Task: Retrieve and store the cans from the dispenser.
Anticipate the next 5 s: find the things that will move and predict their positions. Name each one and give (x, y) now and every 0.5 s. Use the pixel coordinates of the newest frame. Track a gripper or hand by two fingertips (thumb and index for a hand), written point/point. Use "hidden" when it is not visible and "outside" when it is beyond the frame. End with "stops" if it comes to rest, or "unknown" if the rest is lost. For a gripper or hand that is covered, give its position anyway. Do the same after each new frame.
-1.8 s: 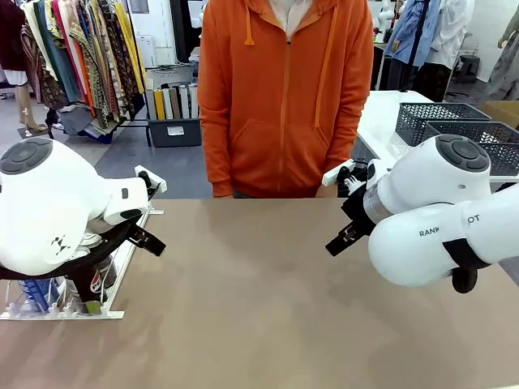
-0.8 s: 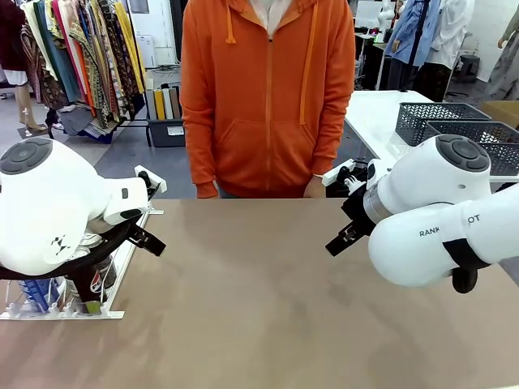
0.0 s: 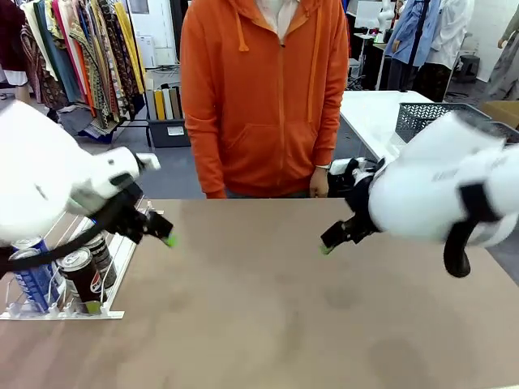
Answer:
dark gray plastic basket: (475, 148) hidden (475, 148) (476, 154) (469, 183) (418, 226) (418, 247) stops
hand on the left: outside outside (439, 152)/(441, 162) (456, 143)/(471, 152) (428, 155)/(438, 171) (360, 174)/(356, 195) (358, 190)/(353, 214) (281, 187)/(275, 193) outside outside outside
hand on the right: (312, 194)/(318, 200) (362, 162)/(364, 170) (419, 123)/(418, 135) (435, 123)/(438, 127) (446, 144)/(450, 141) (416, 175)/(427, 174) (423, 192)/(425, 188) (333, 190)/(341, 194) (309, 197)/(315, 206) stops
robot's left gripper: (173, 247)/(143, 241) (62, 155)/(40, 175) outside outside outside (22, 148)/outside (68, 215)/(21, 209) (65, 223)/(19, 213) (88, 249)/(44, 247) (103, 262)/(60, 262) (101, 268)/(57, 267)
robot's right gripper: (355, 243)/(325, 252) (445, 185)/(437, 158) outside outside outside stops

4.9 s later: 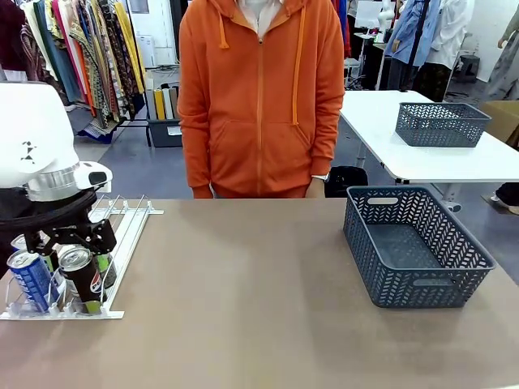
black Pepsi can: (83, 280) (82, 280) (81, 280) (72, 264) (28, 195) (26, 182) (35, 177) (205, 211) (247, 245) (252, 261) (252, 258)
black Pepsi can: (96, 259) (96, 259) (96, 259) (93, 263) (79, 284) stops
hand on the right: (307, 201)/(313, 211) (313, 200)/(320, 209) (324, 201)/(331, 211) (346, 205)/(352, 215) (355, 208)/(362, 218) (342, 205)/(349, 215) (335, 203)/(341, 212) stops
robot's left gripper: (102, 268)/(59, 267) (100, 268)/(57, 268) (94, 273)/(65, 273) (91, 265)/(61, 265) (41, 184)/(3, 183) (34, 164)/outside (48, 167)/(12, 169) (214, 202)/(187, 205) (260, 240)/(235, 237) (264, 257)/(240, 250) (264, 252)/(237, 246)

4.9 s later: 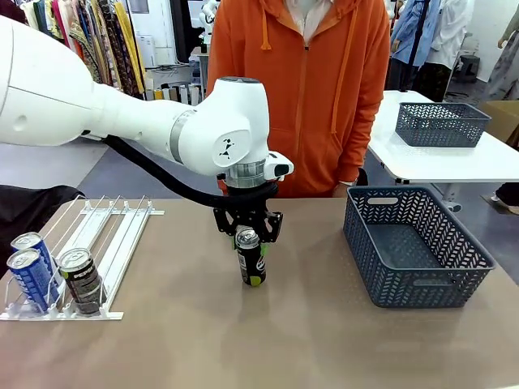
black Pepsi can: (251, 257) (253, 259) (254, 259) (295, 242) (365, 213) (409, 210) (411, 218) stops
hand on the left: outside outside (270, 202)/(249, 212) (308, 194)/(297, 205) (371, 180)/(377, 193) (411, 187)/(429, 200) (397, 191)/(415, 197) (296, 175)/(293, 183) (260, 199)/(255, 207) outside (258, 203)/(252, 212)
hand on the right: (333, 203)/(340, 212) (333, 202)/(339, 212) (332, 201)/(339, 211) (333, 199)/(340, 209) (336, 196)/(342, 205) outside outside (362, 204)/(368, 213) (363, 205)/(369, 214) (365, 205)/(371, 214) (361, 207)/(366, 216)
robot's left gripper: (263, 254)/(238, 247) (271, 225)/(233, 217) (209, 143)/(169, 159) (36, 117)/(35, 164) (11, 146)/(18, 193) (12, 137)/(19, 184) (12, 138)/(19, 185) (85, 175)/(55, 207) (83, 225)/(36, 229) (86, 226)/(40, 229) (101, 262)/(56, 264)

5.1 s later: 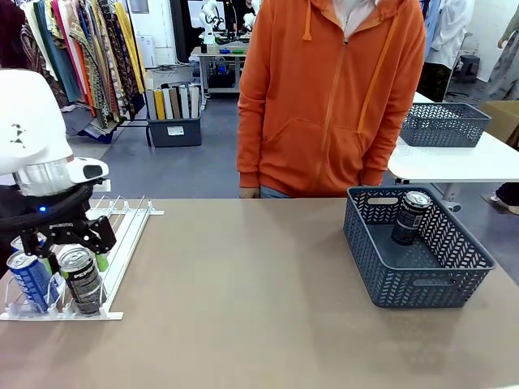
black Pepsi can: (83, 281) (83, 281) (83, 281) (83, 279) (83, 277) (63, 210) (49, 162) (86, 170) (177, 198) (235, 234) (236, 250)
hand on the left: (258, 203)/(252, 212) (247, 212)/(240, 222) outside outside outside outside outside outside outside outside outside
hand on the right: (359, 207)/(365, 216) (347, 206)/(353, 215) (341, 205)/(348, 215) stops
robot's left gripper: (102, 268)/(57, 270) (104, 271)/(59, 274) (106, 272)/(62, 275) (96, 275)/(66, 276) (95, 273)/(66, 275) (82, 204)/(49, 205) (58, 152)/(22, 155) (77, 163)/(43, 165) (209, 191)/(182, 187) (246, 233)/(223, 227) (247, 248)/(224, 241)

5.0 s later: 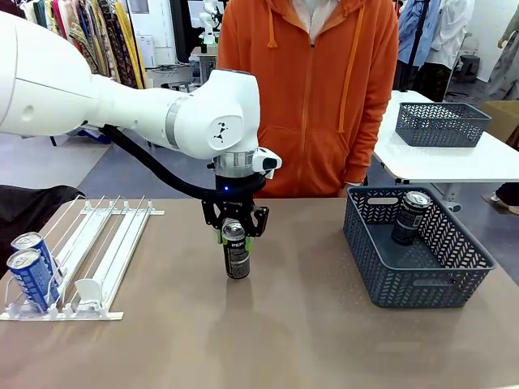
black Pepsi can: (236, 250) (234, 252) (234, 255) (234, 255) (234, 255) (274, 228) (358, 183) (383, 217) stops
hand on the left: outside outside outside outside (259, 203)/(242, 214) (284, 205)/(261, 220) (354, 160)/(364, 177) (373, 189)/(387, 200) (324, 171)/(325, 179) (254, 195)/(249, 202) (270, 196)/(265, 204)
hand on the right: (341, 204)/(347, 214) (341, 204)/(347, 214) (340, 205)/(346, 215) (339, 205)/(346, 215) (339, 204)/(345, 213) (337, 200)/(344, 210) (336, 196)/(343, 206) (342, 196)/(348, 205) (356, 200)/(362, 209) (363, 205)/(369, 214) (368, 201)/(374, 210)
robot's left gripper: (247, 248)/(224, 241) (245, 250)/(222, 243) (252, 243)/(217, 234) (248, 195)/(210, 191) (141, 135)/(108, 160) (5, 149)/(5, 198) (23, 144)/(20, 192) (18, 146)/(14, 194) (19, 146)/(14, 194) (40, 182)/(8, 215) (10, 234)/outside

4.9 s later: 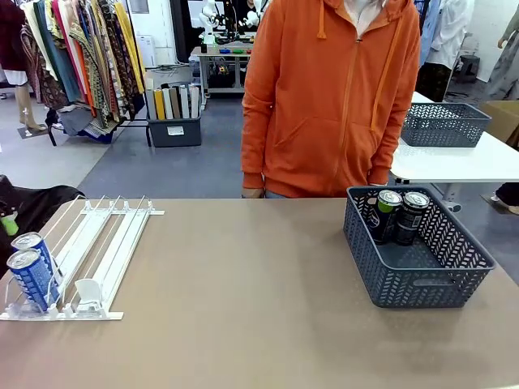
dark gray plastic basket: (418, 247) (418, 247) (418, 247) (420, 244) (433, 211) (447, 170) (464, 150) stops
black Pepsi can: (411, 218) (411, 218) (411, 218) (410, 215) (415, 191) (420, 161) (440, 147) (445, 146) stops
black Pepsi can: (384, 217) (384, 217) (384, 217) (384, 214) (397, 188) (413, 156) (434, 141) (440, 140) stops
blue Pocari Sweat can: (34, 280) (34, 280) (34, 280) (34, 280) (34, 280) (34, 280) (26, 265) (8, 214) (0, 193) (0, 194) (157, 173)
blue Pocari Sweat can: (38, 263) (38, 263) (38, 263) (38, 263) (38, 263) (38, 263) (38, 262) (28, 277) (23, 285) stops
hand on the left: (261, 199)/(256, 208) (307, 182)/(298, 187) (362, 191)/(349, 218) (357, 191)/(356, 218) (384, 175)/(390, 195) (420, 155)/(430, 166) (451, 144)/(464, 153) (392, 172)/(393, 179) outside (259, 204)/(255, 214) outside
hand on the right: (366, 206)/(371, 215) (377, 182)/(387, 189) (430, 187)/(444, 202) (420, 188)/(438, 196) (412, 166)/(425, 170) (406, 138)/(412, 138) (416, 122)/(420, 124) (380, 158)/(385, 163) (356, 198)/(361, 206) (358, 205)/(364, 214) (361, 204)/(367, 213)
robot's left gripper: (12, 232)/outside (14, 233)/outside (46, 258)/outside (51, 269)/outside (51, 269)/(9, 275) (45, 271)/(14, 275) (40, 259)/(8, 264) outside outside outside (155, 165)/(130, 167)

